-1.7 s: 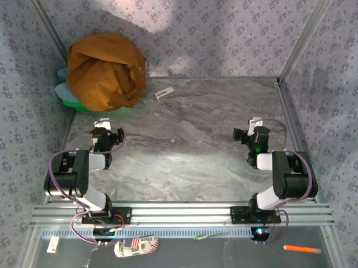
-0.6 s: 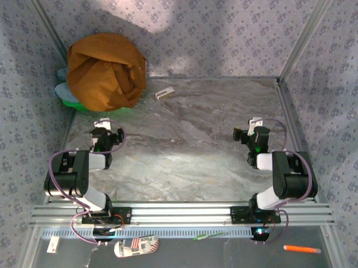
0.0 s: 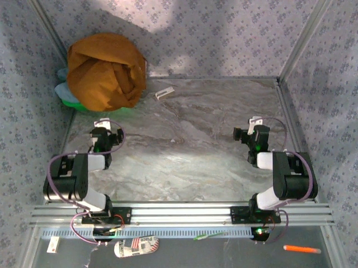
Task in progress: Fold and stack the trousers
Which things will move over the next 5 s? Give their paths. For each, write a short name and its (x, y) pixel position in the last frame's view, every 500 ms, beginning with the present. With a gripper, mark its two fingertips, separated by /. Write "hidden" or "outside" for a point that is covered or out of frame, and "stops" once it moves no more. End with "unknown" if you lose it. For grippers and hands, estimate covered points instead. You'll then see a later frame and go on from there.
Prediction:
brown trousers: (106, 73) (106, 73) (106, 73) (106, 73) (106, 73) (111, 79) (129, 100) (146, 121) (156, 141) (149, 154) (149, 154)
white stapler: (164, 93) (164, 93) (164, 93) (164, 93) (164, 93) (164, 93) hidden hidden hidden (175, 107) hidden
robot's left gripper: (100, 131)/(119, 129) (87, 108)/(111, 106) (78, 99)/(100, 93) (96, 82)/(117, 77) (105, 74)/(113, 73) (111, 66)/(111, 66) (156, 56)/(156, 56) (165, 103)/(166, 103) (94, 114)/(114, 112) (147, 115)/(168, 118) (181, 123)/(186, 125)
robot's right gripper: (238, 127)/(257, 128) (230, 95)/(252, 94) (226, 108)/(243, 116) (217, 114)/(234, 119) (216, 116)/(233, 121) (217, 113)/(235, 117) (221, 111)/(237, 117) (226, 109)/(242, 116) (215, 116)/(232, 122) (211, 122)/(228, 128) (221, 122)/(238, 130)

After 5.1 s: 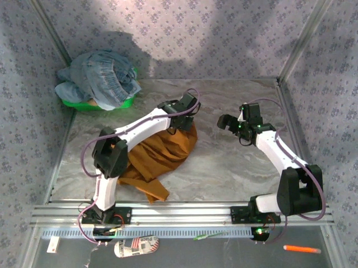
brown trousers: (149, 154) (146, 163) (143, 169) (139, 169) (133, 169) (201, 132) (154, 145) (141, 157) (132, 164) (135, 160) (145, 157)
robot's left gripper: (182, 122)/(183, 123) (124, 125)/(126, 125) (127, 130)/(151, 134) (176, 160)/(193, 173) (177, 152)/(178, 152) (234, 87)/(235, 87) (137, 112)/(138, 112) (86, 144)/(107, 134) (130, 157)/(150, 153) (135, 155)/(135, 155) (139, 131)/(139, 131)
robot's right gripper: (221, 123)/(237, 130) (197, 128)/(214, 132) (192, 127)/(210, 131) (234, 125)/(249, 137) (229, 128)/(243, 138) (236, 129)/(250, 142) (228, 124)/(243, 135) (186, 143)/(203, 146) (162, 164)/(177, 161) (162, 157)/(162, 157) (164, 119)/(165, 118)

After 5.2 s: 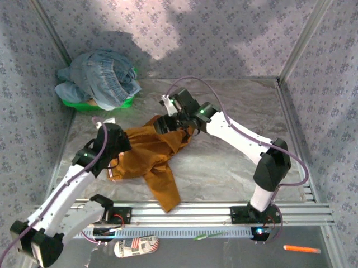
brown trousers: (150, 156) (145, 157) (158, 154) (172, 150) (185, 146) stops
robot's left gripper: (124, 138)/(124, 138) (113, 144)/(113, 144) (113, 144)/(113, 144) (105, 133)/(105, 133) (112, 145)/(117, 143) (106, 148)/(121, 142) (117, 140)/(134, 134) (124, 151)/(124, 151) (127, 165)/(127, 165) (123, 167)/(138, 165) (95, 141)/(113, 131)
robot's right gripper: (157, 126)/(169, 122) (172, 180)/(185, 172) (167, 184)/(167, 184) (241, 123)/(241, 123) (269, 132)/(280, 142) (239, 139)/(252, 146) (219, 149)/(234, 156) (223, 150)/(223, 150) (252, 90)/(257, 95) (242, 111)/(253, 119) (191, 136)/(204, 137)

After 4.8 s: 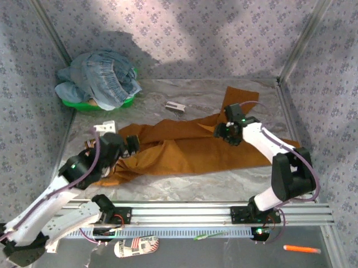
brown trousers: (186, 145) (185, 145) (185, 145) (183, 146) (180, 147) (177, 149) (175, 148) (173, 146) stops
robot's left gripper: (112, 142)/(133, 138) (105, 145)/(120, 136) (107, 152)/(107, 151) (103, 176)/(107, 171) (87, 155)/(95, 149) (80, 134)/(92, 128) (111, 148)/(121, 142) (116, 164)/(123, 155) (109, 138)/(115, 131) (96, 133)/(108, 123) (109, 176)/(120, 165)
robot's right gripper: (217, 134)/(228, 139) (192, 132)/(205, 132) (196, 130)/(209, 131) (194, 135)/(207, 135) (142, 136)/(154, 131) (120, 191)/(127, 182) (158, 163)/(168, 155) (203, 141)/(215, 140) (224, 135)/(236, 140) (233, 141)/(245, 149) (247, 156)/(254, 167)

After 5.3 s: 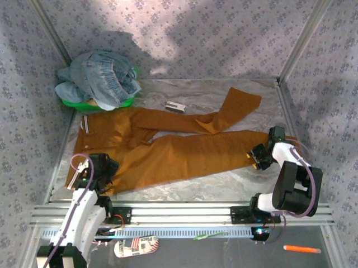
brown trousers: (171, 147) (172, 147) (175, 153) (175, 154) (175, 156) stops
robot's left gripper: (104, 180)/(113, 165) (103, 177)/(111, 162) (97, 167)/(106, 153) (108, 159)/(116, 146) (102, 169)/(106, 155) (97, 171)/(101, 157) (98, 171)/(103, 158) (99, 169)/(104, 156) (99, 165)/(104, 153) (99, 166)/(104, 153) (96, 159)/(101, 146)
robot's right gripper: (249, 156)/(253, 163) (255, 158)/(255, 158) (260, 165)/(264, 174) (227, 141)/(233, 146) (237, 158)/(244, 165) (234, 108)/(244, 115) (221, 102)/(231, 107) (235, 111)/(235, 111) (245, 107)/(253, 112) (244, 115)/(244, 115) (258, 84)/(258, 84)

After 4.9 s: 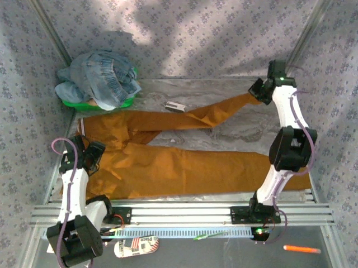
robot's left gripper: (96, 160)/(102, 147) (98, 156)/(103, 144) (101, 157)/(108, 145) (109, 153)/(118, 141) (110, 154)/(119, 142) (109, 155)/(118, 143) (113, 154)/(123, 143) (126, 146)/(138, 138) (138, 143)/(151, 136) (137, 142)/(149, 136) (134, 141)/(144, 136)
robot's right gripper: (253, 95)/(253, 95) (263, 96)/(263, 96) (262, 90)/(262, 90) (246, 98)/(255, 106) (221, 130)/(228, 136) (224, 121)/(224, 121) (214, 90)/(215, 90) (221, 99)/(231, 105) (257, 110)/(265, 119) (259, 117)/(259, 117) (280, 130)/(280, 130)

